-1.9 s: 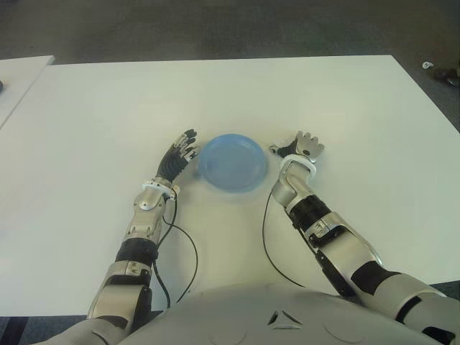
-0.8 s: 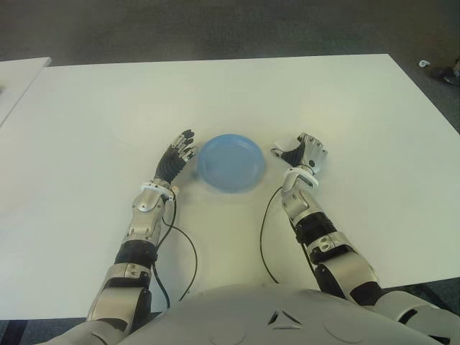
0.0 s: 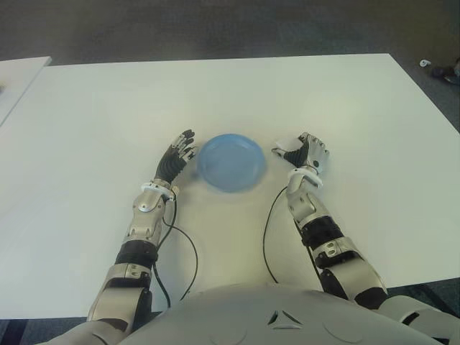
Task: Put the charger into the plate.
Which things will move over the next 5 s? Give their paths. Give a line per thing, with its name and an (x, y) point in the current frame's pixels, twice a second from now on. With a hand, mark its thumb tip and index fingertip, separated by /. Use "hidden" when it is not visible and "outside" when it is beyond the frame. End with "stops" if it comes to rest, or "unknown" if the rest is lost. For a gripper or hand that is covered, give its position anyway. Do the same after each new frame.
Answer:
white charger: (290, 147) (283, 132) (263, 133) (244, 135) (229, 144) (220, 147) (220, 155) (221, 160) stops
right robot hand: (272, 149)/(300, 137) (267, 137)/(294, 121) (249, 141)/(272, 122) (231, 144)/(250, 122) (217, 152)/(234, 130) (208, 157)/(225, 132) (206, 155)/(222, 128) (206, 153)/(222, 126) (210, 152)/(225, 127) (238, 143)/(251, 122) (266, 133)/(278, 117)

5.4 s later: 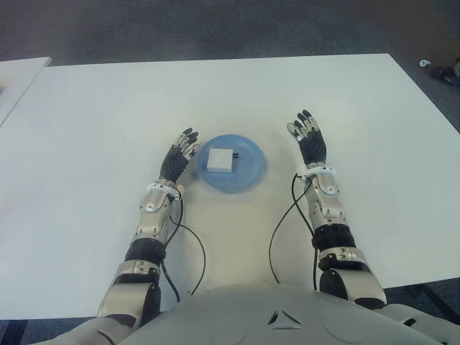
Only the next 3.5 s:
left robot hand: (198, 145)/(191, 129) (194, 146)/(188, 129) (193, 147)/(186, 130) (191, 147)/(183, 131) (187, 146)/(176, 130) stops
right robot hand: (289, 125)/(299, 114) (286, 136)/(292, 122) (286, 140)/(289, 124) (283, 139)/(285, 124) stops

